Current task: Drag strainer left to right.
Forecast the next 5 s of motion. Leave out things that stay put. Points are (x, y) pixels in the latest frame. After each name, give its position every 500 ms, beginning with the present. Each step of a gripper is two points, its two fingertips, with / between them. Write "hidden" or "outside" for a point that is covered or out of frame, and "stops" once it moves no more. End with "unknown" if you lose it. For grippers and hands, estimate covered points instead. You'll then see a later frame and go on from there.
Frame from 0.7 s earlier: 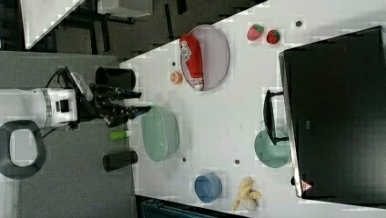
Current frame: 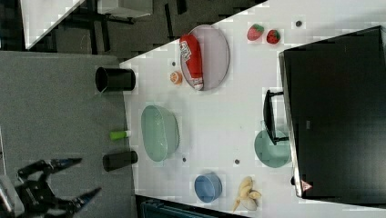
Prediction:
green oval strainer: (160, 132) (160, 132) (160, 132) (160, 132) (161, 132) (162, 132) (165, 132) (170, 131) (179, 131) (189, 130) (200, 129)
black two-finger gripper: (82, 160)/(101, 188) (104, 150)/(117, 176) (127, 141)/(133, 163) (142, 134)/(146, 155) (153, 128)/(157, 150) (164, 122)/(168, 145) (167, 120)/(170, 144) (173, 118)/(176, 143) (183, 116)/(186, 142) (195, 114)/(197, 141) (207, 112)/(210, 140)

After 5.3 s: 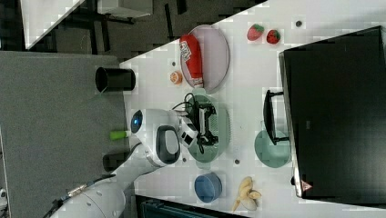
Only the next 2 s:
green oval strainer: (207, 128) (217, 127) (225, 126) stops
black two-finger gripper: (216, 111)/(218, 140) (228, 110)/(230, 140) (236, 110)/(238, 139) (231, 111)/(237, 139) (228, 112)/(235, 138)

